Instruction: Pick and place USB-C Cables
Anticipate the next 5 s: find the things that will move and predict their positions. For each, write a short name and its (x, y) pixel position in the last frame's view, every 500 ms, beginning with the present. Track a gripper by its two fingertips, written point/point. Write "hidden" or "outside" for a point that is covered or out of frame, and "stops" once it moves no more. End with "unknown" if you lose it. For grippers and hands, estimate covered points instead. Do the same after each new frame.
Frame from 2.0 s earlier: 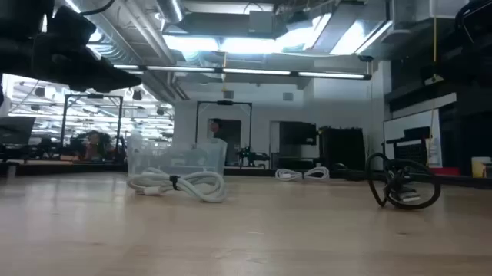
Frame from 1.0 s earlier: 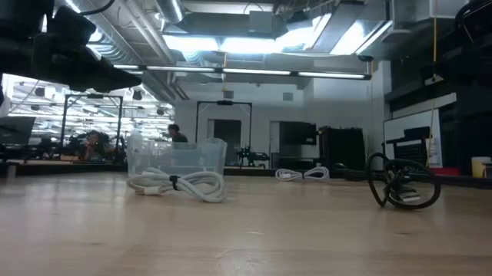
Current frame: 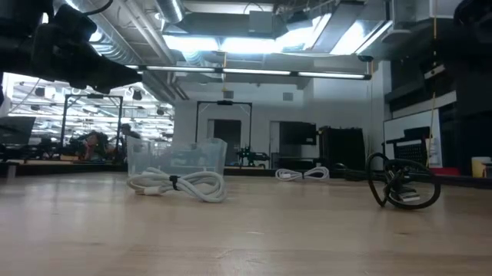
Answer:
robot's left gripper: (141, 77)/(137, 74) (142, 78)/(139, 76) (143, 81)/(141, 79) (143, 83)/(142, 81) (143, 84)/(143, 83) (143, 85)/(143, 84) (142, 88)/(142, 87) stops
robot's right gripper: (443, 34)/(431, 42) (389, 13)/(388, 18) (375, 18)/(379, 20) (375, 101)/(379, 102) (372, 148)/(376, 148) (363, 164)/(367, 163) (365, 175)/(368, 174) (324, 153)/(327, 156) (299, 150)/(301, 152) (285, 142)/(288, 144) (290, 150)/(293, 152)

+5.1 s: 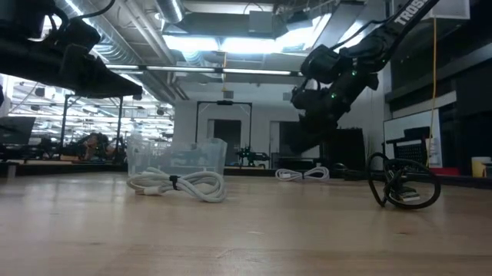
thin white coiled cable: (302, 174) (302, 174) (302, 174) (275, 156) (214, 103) (188, 147) (182, 165) stops
robot's right gripper: (291, 153)/(294, 155) (302, 173)/(306, 173) (305, 179)/(310, 179) (273, 156)/(274, 157) (202, 83)/(203, 84) (197, 118)/(202, 120) (243, 115)/(248, 118) (320, 128)/(320, 130) (378, 119)/(376, 121) (393, 143)/(395, 144) (368, 139)/(377, 138)

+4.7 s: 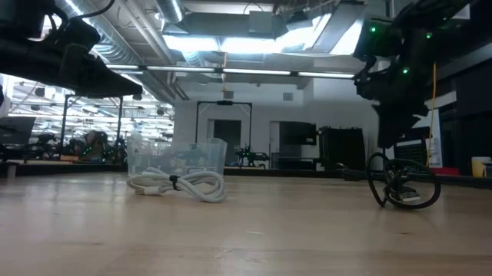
black bundled cable: (363, 175) (363, 175) (363, 175) (363, 175) (363, 175) (327, 141) (262, 97) (208, 105) (190, 140) (176, 169) (176, 169)
robot's right gripper: (380, 147)/(386, 147) (364, 136)/(373, 136) (368, 149)/(376, 150) (368, 165)/(375, 163) (390, 181)/(396, 179) (380, 168)/(382, 167) (260, 105)/(262, 107) (210, 116)/(211, 117) (192, 117)/(197, 122) (231, 92)/(238, 101) (250, 85)/(255, 93)

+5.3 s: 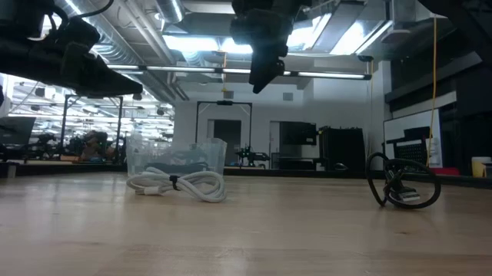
black looped cable: (403, 182) (403, 182) (403, 182) (403, 182) (403, 182) (402, 182) (401, 182) (401, 182) (401, 182) (391, 180) (330, 157)
robot's right gripper: (252, 84)/(256, 93) (294, 85)/(295, 95) (369, 64)/(361, 71) (364, 107)/(355, 118) (395, 122)/(366, 126) (406, 163)/(369, 161) (423, 198)/(382, 191) (386, 160)/(382, 159) (400, 154)/(380, 155) (405, 189)/(368, 186) (301, 145)/(300, 144)

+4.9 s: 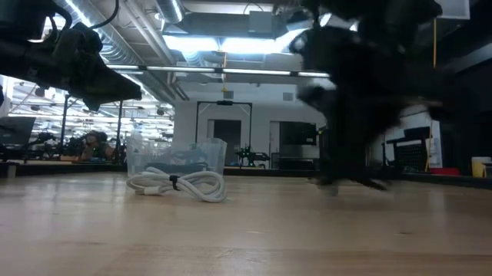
black looped cable: (352, 175) (240, 87) (211, 123) (183, 159) (183, 164) (183, 164) (183, 164) hidden (183, 164) stops
thick white coiled cable: (178, 185) (178, 185) (178, 185) (178, 185) (178, 185) (178, 185) (178, 185) (180, 169) (180, 109) (183, 131) (186, 152)
robot's right gripper: (337, 172)/(331, 170) (230, 76)/(230, 76) (182, 55)/(182, 55) (189, 66)/(193, 71) (207, 81)/(210, 94) (192, 145)/(200, 149) (175, 158)/(187, 160) (177, 197)/(189, 194) (177, 95)/(178, 94) (196, 103)/(198, 105) (195, 96)/(206, 113)

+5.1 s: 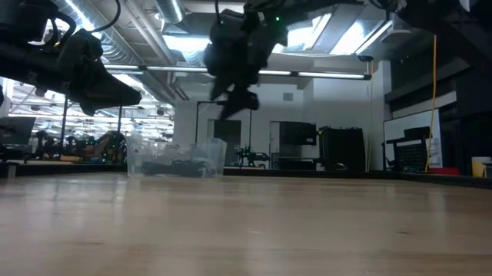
robot's left gripper: (139, 100)/(139, 96) (139, 101)/(140, 96) outside (73, 27)/(71, 19) outside outside outside outside outside outside outside
robot's right gripper: (211, 100)/(220, 119) (309, 112)/(308, 113) (319, 103)/(308, 104) (318, 103)/(307, 104) (355, 95)/(339, 97) (422, 121)/(404, 120) (426, 129)/(407, 127) stops

